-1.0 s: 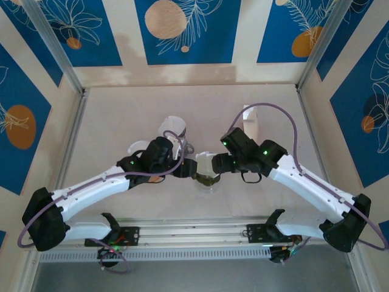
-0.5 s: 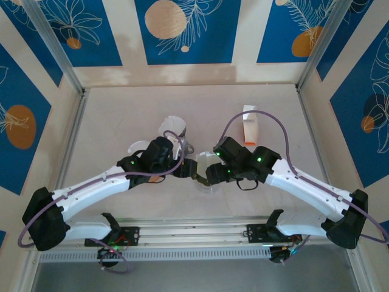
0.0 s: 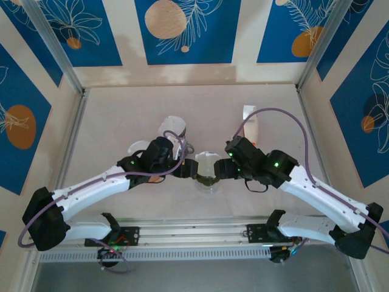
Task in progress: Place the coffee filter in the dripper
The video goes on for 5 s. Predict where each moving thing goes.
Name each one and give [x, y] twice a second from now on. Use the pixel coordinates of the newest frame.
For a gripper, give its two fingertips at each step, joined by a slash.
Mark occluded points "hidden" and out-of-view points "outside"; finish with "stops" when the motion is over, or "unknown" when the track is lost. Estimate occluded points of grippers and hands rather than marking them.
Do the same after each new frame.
orange glass carafe with dripper and filter: [146, 162] [146, 162] [146, 162] [146, 162] [146, 162] [151, 163] [158, 165] [162, 166] stops
robot's left gripper: [185, 163]/[197, 166] [182, 158]/[197, 161] [133, 139]/[151, 138] [115, 160]/[119, 155] [127, 165]/[127, 165] [134, 164]/[134, 164] [145, 166]/[145, 165] [153, 169]/[154, 169] [129, 159]/[134, 153] [109, 153]/[127, 141] [108, 144]/[129, 141]
robot's right gripper: [219, 168]/[236, 166] [224, 165]/[241, 163] [223, 165]/[240, 163] [224, 165]/[241, 163] [225, 164]/[242, 163] [225, 164]/[241, 163] [225, 165]/[241, 164] [225, 165]/[241, 164] [227, 163]/[244, 162] [231, 161]/[248, 161] [232, 159]/[255, 160]

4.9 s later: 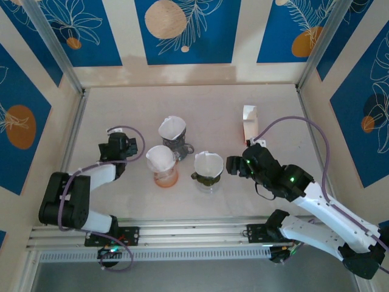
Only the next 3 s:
robot's left gripper: [107, 144]/[129, 141] [113, 138]/[135, 138] stops
robot's right gripper: [231, 160]/[253, 160] [244, 149]/[267, 155] [247, 137]/[267, 142] [251, 135]/[271, 137] [246, 135]/[266, 135] stops

